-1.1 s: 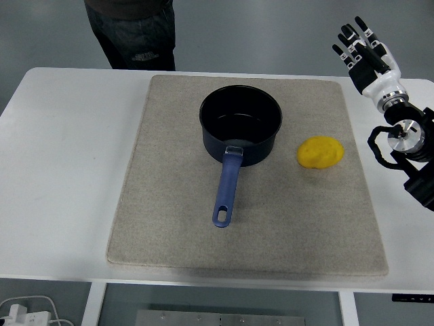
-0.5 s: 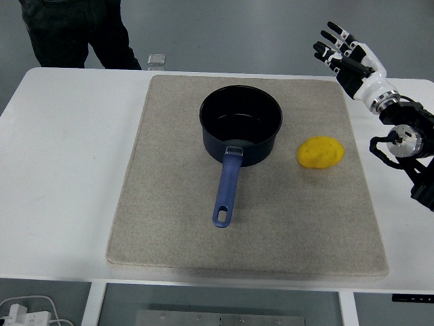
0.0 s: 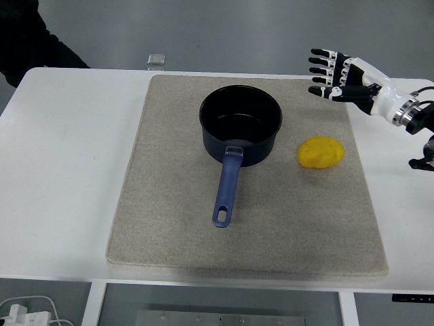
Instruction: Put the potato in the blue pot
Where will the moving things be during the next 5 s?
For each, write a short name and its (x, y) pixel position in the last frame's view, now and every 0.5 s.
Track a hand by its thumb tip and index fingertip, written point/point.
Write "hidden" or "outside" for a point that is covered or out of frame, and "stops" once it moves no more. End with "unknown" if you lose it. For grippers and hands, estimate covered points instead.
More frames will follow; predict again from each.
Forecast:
yellow potato: (320, 152) (320, 152) (320, 152) (320, 152) (320, 152) (320, 152) (320, 152) (320, 149) (322, 117) (308, 82) (272, 77)
black and white robot hand: (309, 89)/(312, 51) (333, 130)/(328, 84) (321, 148)/(315, 98) (311, 156)/(304, 107) (309, 166)/(302, 119) (311, 169)/(304, 125) (314, 167)/(307, 127) (312, 161)/(307, 130) (314, 129)/(311, 99) (300, 95)/(297, 63) (264, 89)/(259, 58)

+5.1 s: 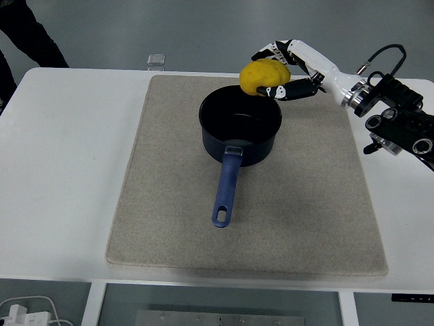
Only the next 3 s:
yellow potato: (264, 77) (227, 91) (220, 100) (227, 96) (237, 115) (242, 128) (242, 128)
black and white robot hand: (257, 90)/(252, 58) (220, 104)/(214, 74) (213, 112)/(207, 83) (219, 107)/(214, 78) (221, 105)/(220, 60) (246, 75)/(259, 33) (287, 37)/(311, 16)

